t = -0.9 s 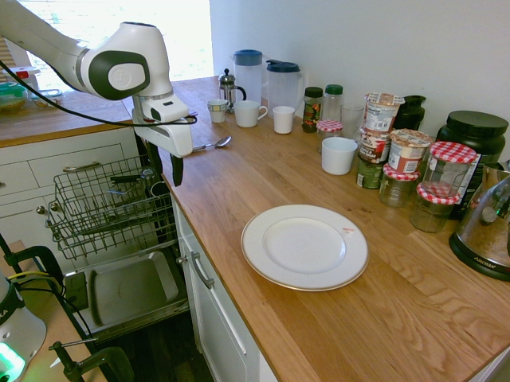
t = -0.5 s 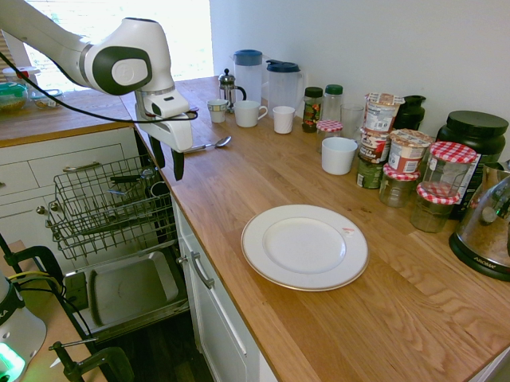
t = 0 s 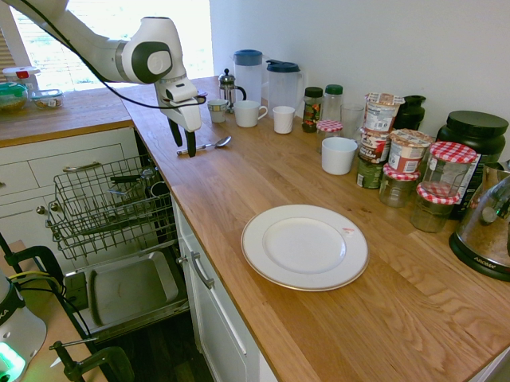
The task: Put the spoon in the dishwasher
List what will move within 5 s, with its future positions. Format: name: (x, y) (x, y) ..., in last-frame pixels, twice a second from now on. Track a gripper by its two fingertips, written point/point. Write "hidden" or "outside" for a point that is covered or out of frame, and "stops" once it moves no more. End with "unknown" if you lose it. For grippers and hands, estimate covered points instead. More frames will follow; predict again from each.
metal spoon: (206, 146) (206, 146) (206, 146) (206, 146) (206, 146) (206, 147) (204, 146) (184, 140) (158, 141) (126, 147) (104, 164)
gripper: (193, 155)/(181, 146) (203, 144)/(194, 136) (207, 150)/(200, 141) (208, 153)/(201, 145) (209, 152)/(203, 144) (211, 151)/(207, 146) (209, 148)/(208, 147) (193, 144)/(193, 144) (152, 140)/(152, 139) (125, 148)/(124, 148) (107, 162)/(107, 161)

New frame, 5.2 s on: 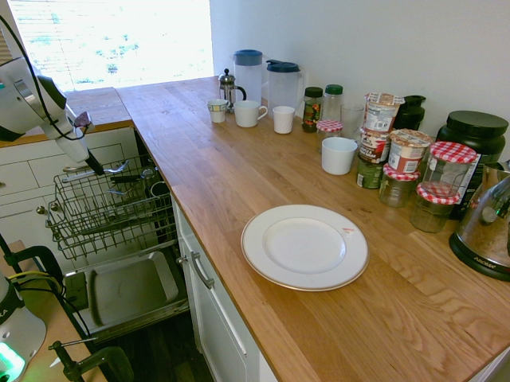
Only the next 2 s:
metal spoon: (96, 173) (100, 195) (102, 203) (104, 211) (105, 217)
gripper: (100, 172)/(100, 171) (101, 193)/(101, 192) (107, 206)/(107, 205) (107, 215)/(107, 214) (106, 216)/(106, 214)

